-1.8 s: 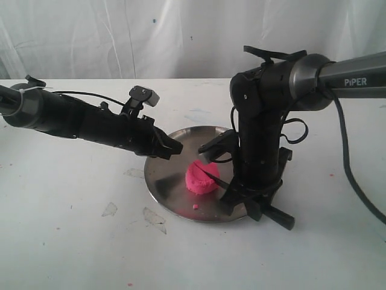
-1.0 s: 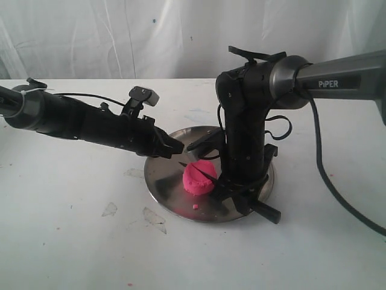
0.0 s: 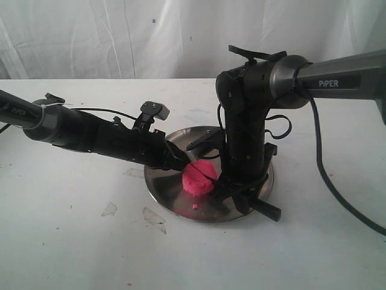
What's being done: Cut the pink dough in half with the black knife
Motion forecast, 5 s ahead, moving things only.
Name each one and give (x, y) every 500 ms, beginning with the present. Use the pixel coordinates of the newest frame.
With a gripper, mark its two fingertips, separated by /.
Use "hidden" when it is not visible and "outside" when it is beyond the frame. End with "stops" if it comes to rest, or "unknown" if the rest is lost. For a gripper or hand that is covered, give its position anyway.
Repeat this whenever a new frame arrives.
black knife: (231, 190) (228, 192) (225, 195) (236, 187) (239, 186) (245, 191) (252, 196) (259, 199) (263, 200) (263, 203) (271, 196)
pink dough half: (197, 182) (193, 184) (189, 187) (200, 181) (203, 180) (203, 181) (203, 183) (203, 184) (203, 184) (198, 188) (194, 191)
pink dough half: (204, 172) (201, 174) (197, 176) (209, 170) (211, 168) (211, 171) (211, 172) (211, 173) (210, 172) (211, 174) (216, 171)
robot's left gripper: (195, 166)/(196, 167) (189, 160)/(191, 161) (173, 135)/(175, 136) stops
robot's right gripper: (241, 215)/(247, 210) (242, 216)/(247, 210) (238, 219)/(243, 213) (256, 206)/(261, 199) (255, 206)/(260, 200) (258, 214)/(263, 208) (266, 217)/(271, 211) (272, 221)/(276, 214) (283, 226)/(287, 218) (276, 231)/(280, 223) (292, 213)/(296, 205)

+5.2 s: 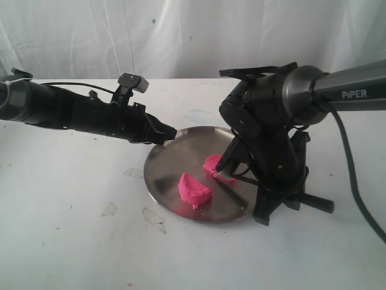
black knife: (277, 190) (261, 205) (250, 194) (239, 184) (229, 177) (222, 185) (218, 189) stops
pink dough half: (194, 191) (194, 191) (191, 193) (188, 194) stops
pink dough half: (219, 168) (220, 168) (225, 165) (231, 161) (235, 159) stops
robot's left gripper: (176, 135)/(177, 136) (176, 134)/(177, 135) (176, 134)/(177, 135) (175, 119)/(176, 120) (138, 73)/(140, 74) (120, 71)/(122, 71) (122, 71)/(124, 71) (128, 74)/(130, 74) (136, 82)/(138, 82) stops
robot's right gripper: (295, 209)/(299, 201) (278, 229)/(282, 221) (277, 230)/(281, 222) (308, 208)/(312, 200) (233, 203)/(239, 200) (224, 216)/(230, 214) (219, 210)/(229, 206) (221, 175)/(233, 170) (282, 118)/(282, 118) outside outside

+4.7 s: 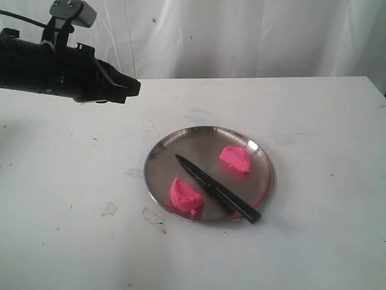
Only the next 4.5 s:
robot's left gripper: (136, 82)/(138, 82) (136, 82)/(138, 82) (136, 82)/(138, 82) (90, 55)/(93, 56) outside outside outside stops
robot's right gripper: outside (385, 223)/(385, 223) (377, 240)/(377, 240) stops

